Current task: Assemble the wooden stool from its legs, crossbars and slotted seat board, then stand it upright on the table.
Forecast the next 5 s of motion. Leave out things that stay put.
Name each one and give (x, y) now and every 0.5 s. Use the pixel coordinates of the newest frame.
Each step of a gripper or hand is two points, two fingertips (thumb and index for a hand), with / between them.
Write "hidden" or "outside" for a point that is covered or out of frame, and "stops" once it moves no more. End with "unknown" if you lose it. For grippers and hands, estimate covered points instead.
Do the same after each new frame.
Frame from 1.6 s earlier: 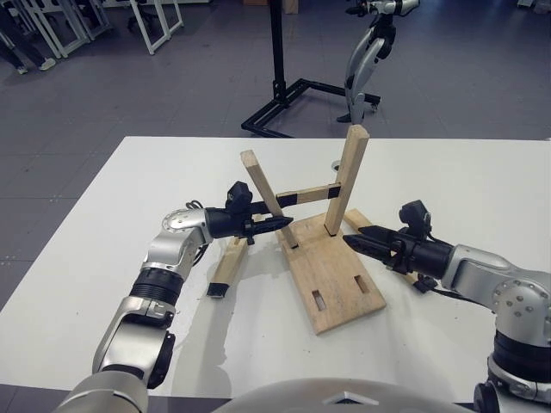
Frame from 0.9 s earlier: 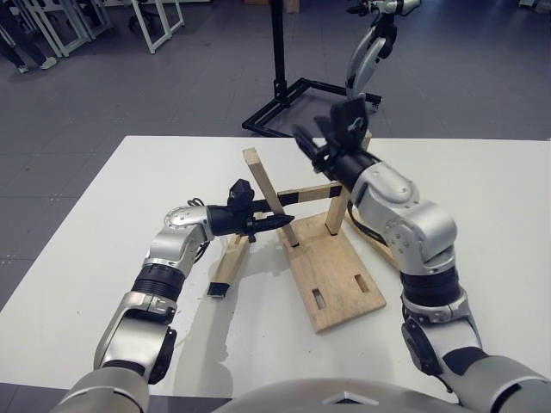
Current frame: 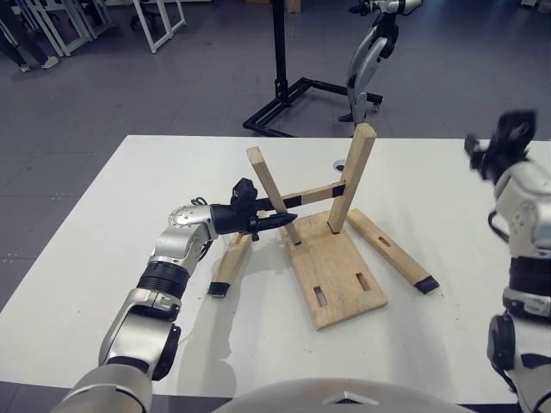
wooden stool seat with two legs and crossbar: (329, 237) (328, 236) (328, 236) (335, 240) (339, 243) (341, 242) (344, 245) (344, 241) (338, 230) (339, 216) (342, 206)
left gripper: (287, 200)/(298, 216) (287, 200)/(297, 216) (282, 200)/(291, 218) (261, 207)/(263, 231) (266, 177)/(268, 196) (316, 106)/(328, 106) (335, 165)/(347, 165) (347, 200)/(358, 201) outside outside (234, 101)/(243, 98)
right gripper: (469, 136)/(497, 135) (401, 195)/(415, 184) (344, 247)/(348, 229) (333, 274)/(337, 254) (324, 290)/(327, 269) (320, 287)/(324, 267) (320, 287)/(325, 267) (317, 276)/(322, 257) (308, 249)/(313, 232) (328, 226)/(334, 210) (361, 244)/(368, 228)

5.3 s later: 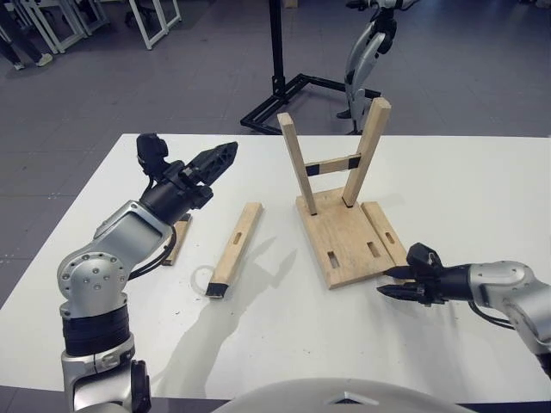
wooden stool seat with two legs and crossbar: (342, 206) (337, 202) (334, 200) (332, 203) stops
short wooden crossbar with black ends: (176, 239) (176, 239) (176, 239) (176, 239) (176, 239) (179, 239) (184, 238) (222, 194) (272, 135) (291, 134) (305, 144)
left gripper: (231, 144)/(238, 143) (226, 153)/(234, 152) (216, 163)/(224, 162) (182, 181)/(192, 178) (166, 215)/(183, 215) (168, 245)/(185, 247) (174, 251)/(186, 253) (206, 213)/(218, 217) (250, 161)/(263, 168) (270, 158)/(284, 166) (283, 166)/(297, 173)
right gripper: (376, 289)/(382, 273) (367, 268)/(373, 252) (363, 259)/(369, 242) (355, 270)/(360, 252) (350, 274)/(355, 257) (349, 274)/(354, 257) (346, 270)/(351, 253) (335, 213)/(344, 201) (324, 134)/(337, 131) (316, 116)/(331, 113) (308, 114)/(324, 111)

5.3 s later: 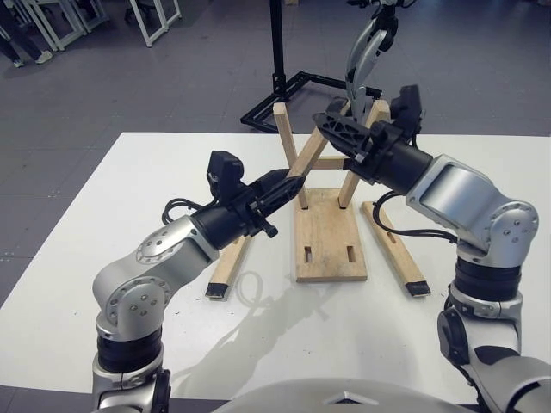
short wooden crossbar with black ends: (314, 146) (321, 162) (345, 186) (414, 183) (409, 210) (406, 218) (410, 211) (412, 207) stops
slotted wooden leg with black tip: (394, 248) (394, 248) (394, 248) (394, 248) (396, 248) (399, 247) (402, 238) (405, 235) stops
left gripper: (291, 169)/(306, 176) (296, 181)/(310, 189) (283, 188)/(299, 197) (231, 182)/(257, 183) (227, 181)/(255, 182) (228, 182)/(256, 183) (236, 186)/(262, 188) (239, 186)/(265, 188) stops
right gripper: (313, 116)/(328, 113) (324, 123)/(340, 117) (350, 153)/(364, 145) (414, 157)/(427, 150) (407, 188)/(418, 183) (404, 197)/(414, 193) (413, 186)/(425, 183) (420, 162)/(442, 162) (438, 126)/(466, 127) (455, 89)/(491, 92) (451, 115)/(486, 117)

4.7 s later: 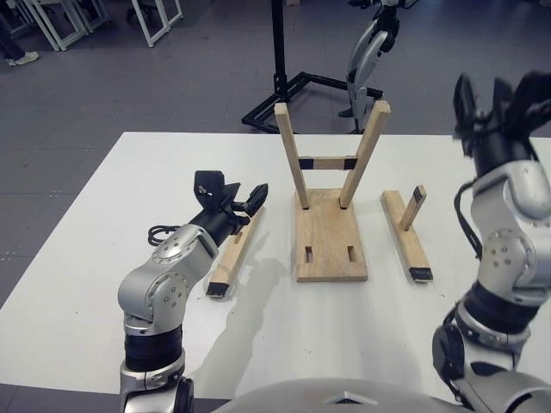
short wooden crossbar with black ends: (412, 207) (418, 205) (424, 203) (413, 193) (379, 170) (345, 147) (323, 137) (307, 130) (304, 121) (318, 169) (330, 208)
slotted wooden leg with black tip: (405, 235) (410, 233) (415, 232) (394, 222) (337, 201) (279, 181) (262, 164) (255, 151) (251, 142) (268, 185) (283, 219)
left gripper: (241, 182)/(268, 184) (241, 184)/(267, 186) (240, 186)/(267, 187) (252, 187)/(273, 188) (281, 185)/(290, 188) (311, 184)/(306, 188) (300, 170)/(302, 175) (282, 156)/(294, 160) (279, 149)/(294, 154) (289, 188)/(305, 197) (298, 218)/(314, 231)
right gripper: (462, 75)/(500, 78) (444, 142)/(476, 143) (426, 210)/(452, 208) (399, 249)/(420, 244) (361, 246)/(377, 235) (322, 243)/(334, 227) (334, 237)/(355, 224) (353, 234)/(384, 226) (352, 250)/(382, 244) (353, 256)/(384, 249) (354, 261)/(385, 253)

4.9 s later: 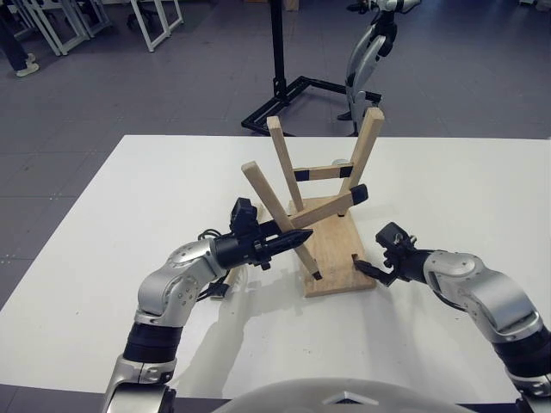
short wooden crossbar with black ends: (329, 207) (334, 209) (340, 223) (348, 237) (355, 248) (356, 250) (360, 251) (362, 252) (358, 253) stops
slotted wooden leg with black tip: (281, 219) (290, 217) (292, 224) (299, 236) (304, 246) (304, 246) (310, 251) (314, 256) (309, 256) stops
left gripper: (297, 219)/(313, 231) (303, 213)/(318, 228) (307, 225)/(321, 242) (318, 234)/(328, 255) (327, 242)/(333, 265) (329, 243)/(332, 266) (291, 240)/(297, 274) (262, 155)/(288, 198) (320, 93)/(373, 130) (356, 104)/(401, 125) (349, 102)/(372, 105)
right gripper: (354, 261)/(385, 253) (355, 262)/(385, 253) (355, 262)/(385, 253) (375, 246)/(405, 238) (387, 236)/(415, 227) (364, 253)/(388, 237) (353, 253)/(378, 239) (342, 250)/(369, 239) (334, 248)/(362, 239) stops

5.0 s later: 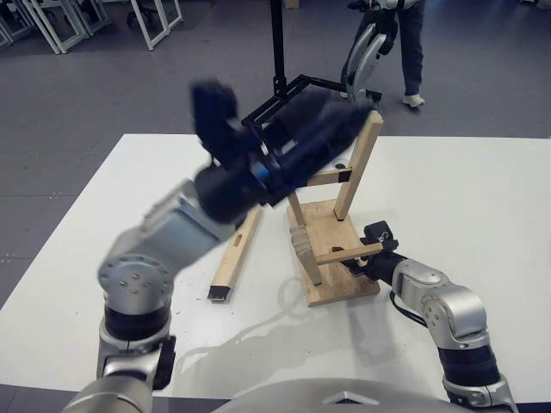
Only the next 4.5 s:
wooden stool seat with two legs and crossbar: (330, 219) (331, 219) (329, 220) (317, 223) stops
short wooden crossbar with black ends: (356, 252) (365, 249) (362, 249) (323, 259) stops
slotted wooden leg with black tip: (306, 255) (317, 255) (314, 254) (267, 251) stops
slotted wooden leg with black tip: (235, 252) (235, 252) (235, 252) (234, 251) (227, 223) (236, 108) (301, 60) (334, 73) (365, 96) (392, 132)
left gripper: (349, 102)/(372, 105) (270, 163)/(299, 168) (208, 224)/(242, 230) (212, 269)/(243, 273) (209, 241)/(229, 247) (216, 157)/(234, 160) (263, 131)/(280, 137) (283, 145)/(300, 155) (288, 145)/(304, 162) (276, 119)/(292, 147)
right gripper: (332, 248)/(360, 238) (377, 262)/(405, 250) (399, 273)/(428, 258) (361, 255)/(389, 238) (408, 167)/(441, 160) (366, 92)/(381, 94) (323, 87)/(326, 99) (310, 94)/(315, 104) (319, 120)/(322, 122) (354, 154)/(356, 148)
human hand: outside outside (377, 6)/(376, 15) (367, 6)/(363, 15) (363, 1)/(360, 4) outside outside outside (374, 3)/(373, 12) (374, 3)/(374, 11)

